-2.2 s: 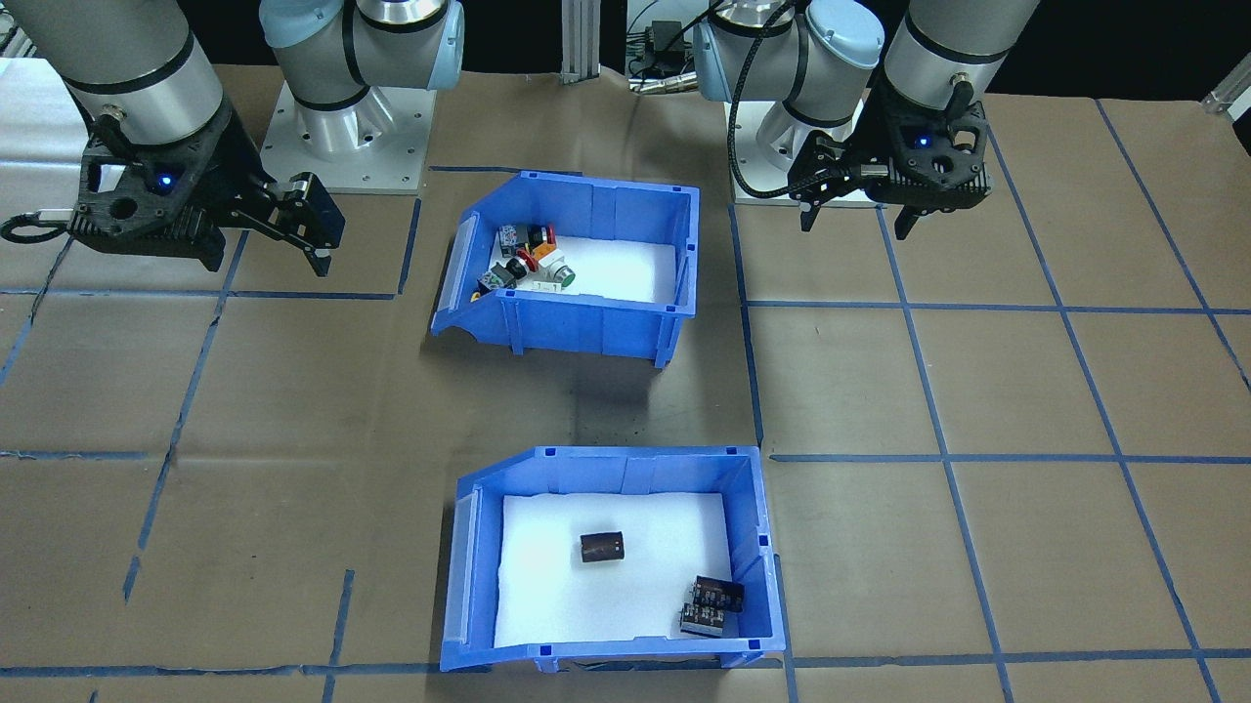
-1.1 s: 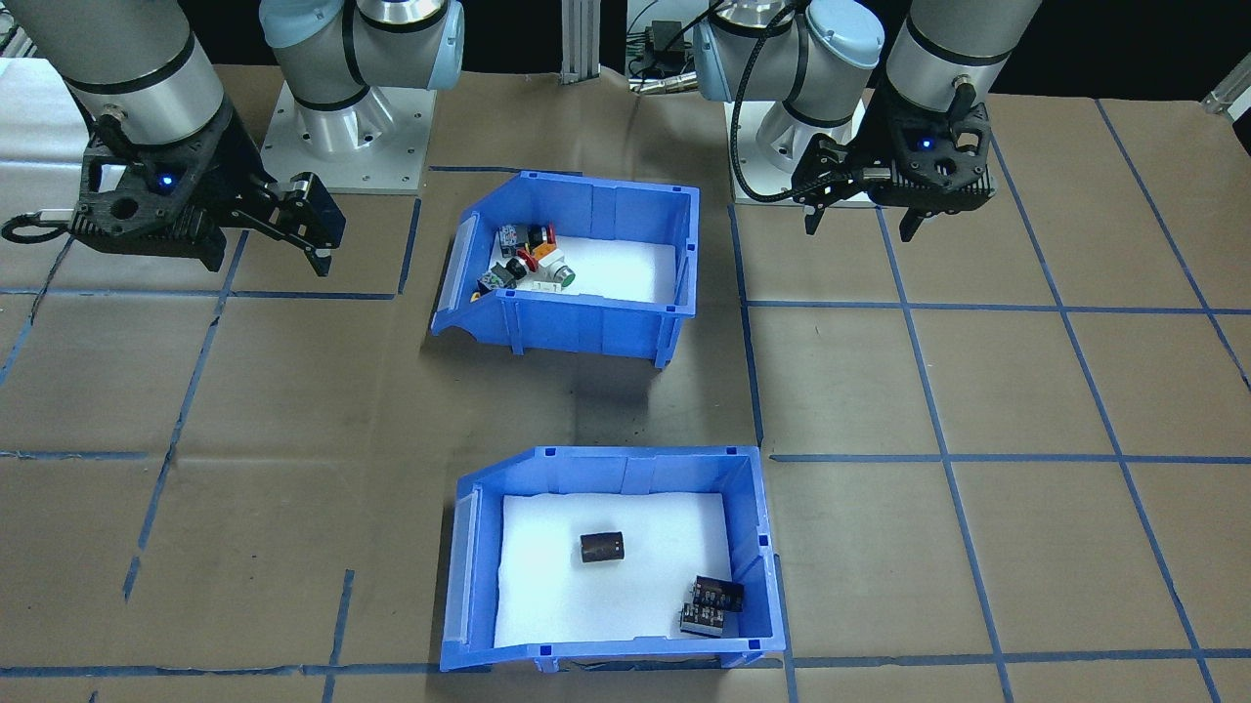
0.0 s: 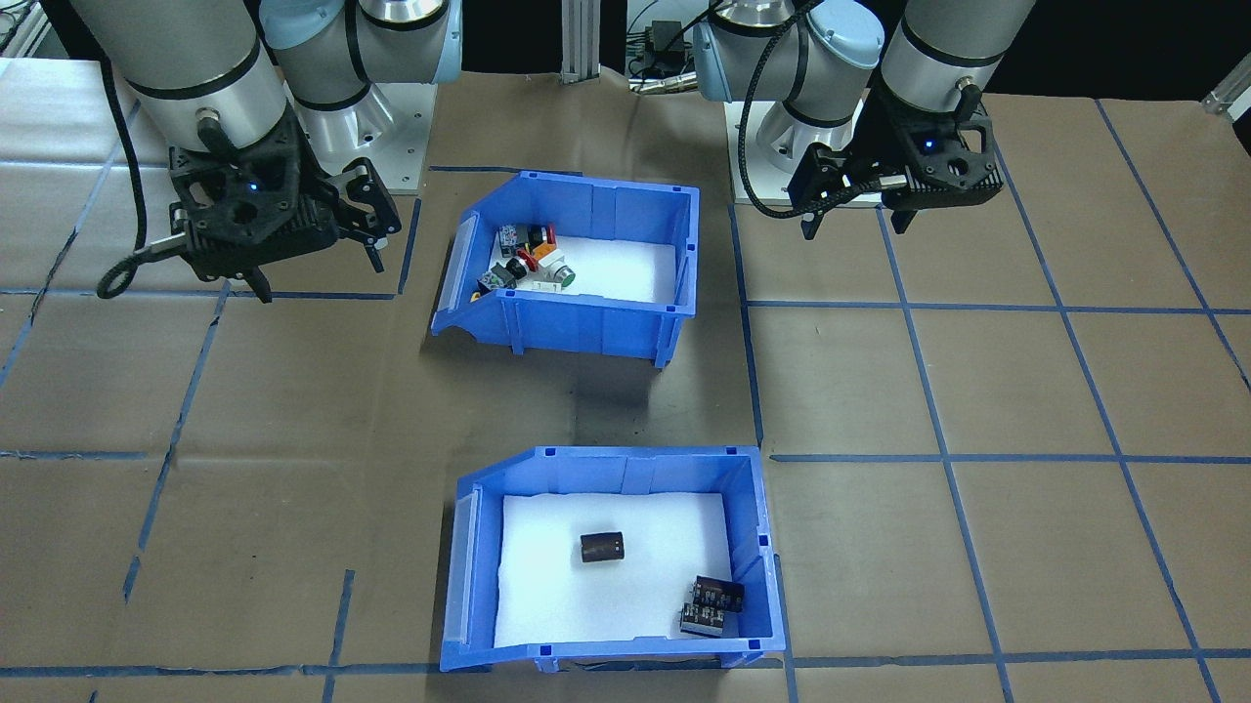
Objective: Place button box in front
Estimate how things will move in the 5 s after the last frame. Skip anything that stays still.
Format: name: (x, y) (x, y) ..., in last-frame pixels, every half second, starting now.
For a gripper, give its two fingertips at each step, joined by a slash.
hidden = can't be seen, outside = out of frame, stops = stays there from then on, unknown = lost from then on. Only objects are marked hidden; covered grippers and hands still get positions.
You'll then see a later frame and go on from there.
blue bin with colorful buttons: (571, 266) (571, 266) (571, 266) (571, 266) (571, 266) (571, 266) (571, 266) (572, 266) (582, 273) (634, 273) (683, 277)
blue bin with black capacitors: (614, 558) (614, 558) (614, 558) (614, 558) (614, 558) (614, 558) (583, 575) (527, 598) (336, 621) (220, 559) (113, 497)
left gripper: (266, 303)/(379, 271) (390, 363)/(467, 331) (515, 424)/(556, 391) (639, 484)/(644, 451) (647, 495)/(650, 466) (650, 504)/(652, 479) (631, 516)/(633, 496) (586, 531)/(589, 515) (377, 564)/(383, 547) (192, 495)/(199, 479) (24, 425)/(32, 411)
right gripper: (807, 238)/(899, 232) (754, 219)/(821, 207) (700, 200)/(742, 182) (647, 180)/(663, 157) (626, 186)/(637, 164) (607, 192)/(612, 172) (596, 203)/(599, 187) (588, 215)/(590, 203) (588, 217)/(590, 205) (631, 214)/(632, 202) (671, 214)/(672, 203)

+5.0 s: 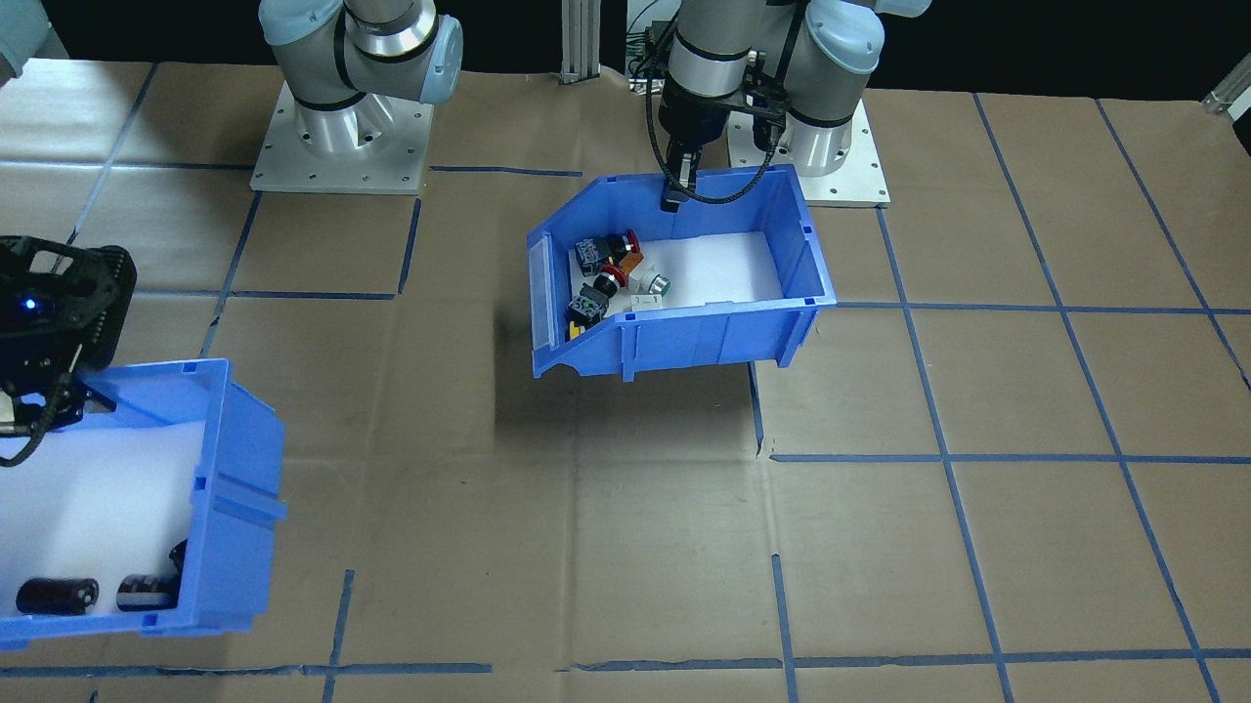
blue bin with colorful buttons: (682, 273) (689, 330) (633, 440) (569, 556) (568, 547) (569, 533) stops
blue bin with black capacitors: (111, 502) (133, 429) (158, 400) (183, 376) (184, 375) (184, 375) (185, 374) (191, 371) (241, 351) (292, 332) (372, 325)
left gripper: (20, 430)/(27, 416) (82, 357)/(89, 343) (125, 328)/(132, 315) (167, 304)/(173, 292) (168, 303)/(174, 291) (168, 303)/(174, 291) (169, 302)/(175, 290) (176, 299)/(182, 287) (236, 282)/(240, 270) (296, 264)/(298, 253) (387, 259)/(389, 248)
right gripper: (670, 211)/(670, 199) (685, 260)/(686, 249) (638, 371)/(640, 357) (584, 488)/(586, 472) (582, 486)/(584, 471) (585, 478)/(589, 462) (669, 412)/(732, 394) (748, 349)/(863, 329) (777, 303)/(890, 297) (806, 258)/(916, 266) (818, 225)/(927, 238)

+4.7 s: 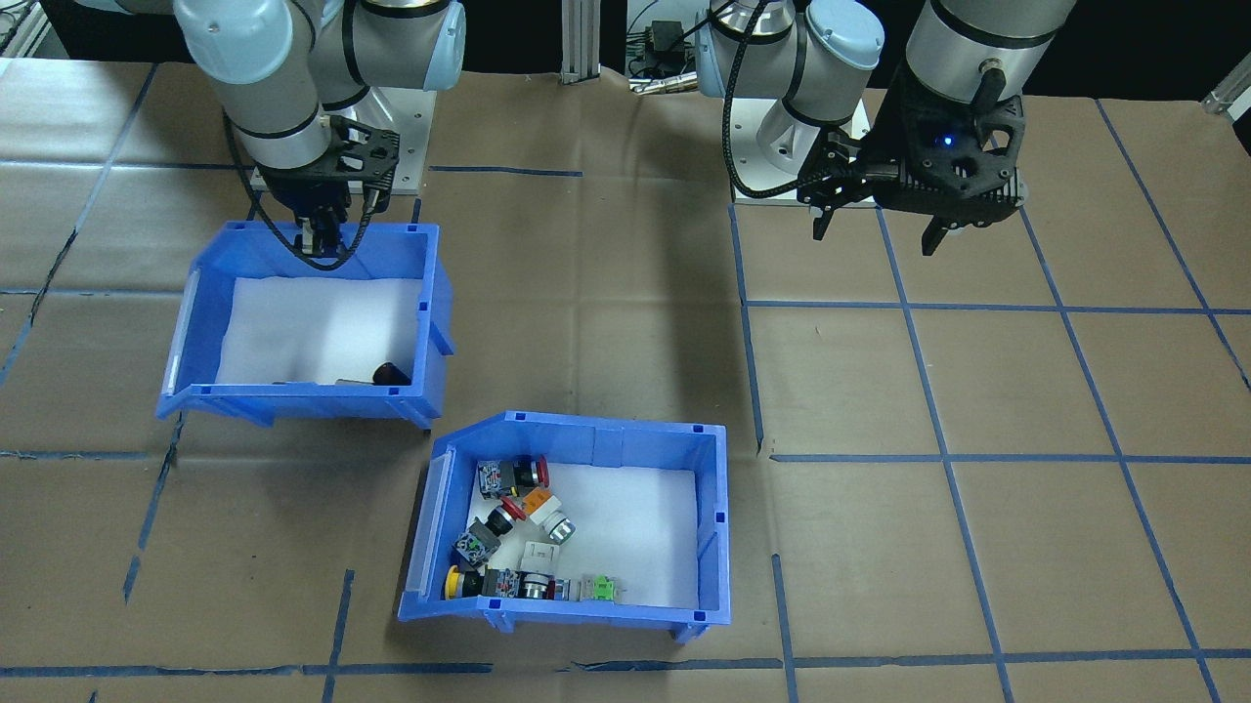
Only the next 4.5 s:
blue bin with black capacitors: (311, 324) (410, 325) (485, 323) (509, 316) stops
left gripper: (319, 258)/(321, 246) (430, 260)/(430, 248) (513, 259)/(513, 247) (535, 253)/(535, 241) (531, 255)/(531, 242) (525, 258)/(526, 244) (446, 270)/(488, 236) (370, 279)/(449, 229) (321, 261)/(410, 234) (271, 243)/(371, 238)
right gripper: (817, 240)/(926, 254) (818, 215)/(928, 228) (818, 200)/(927, 213) (816, 201)/(925, 217) (817, 202)/(927, 218) (819, 203)/(928, 219) (816, 211)/(924, 228) (813, 219)/(921, 236) stops

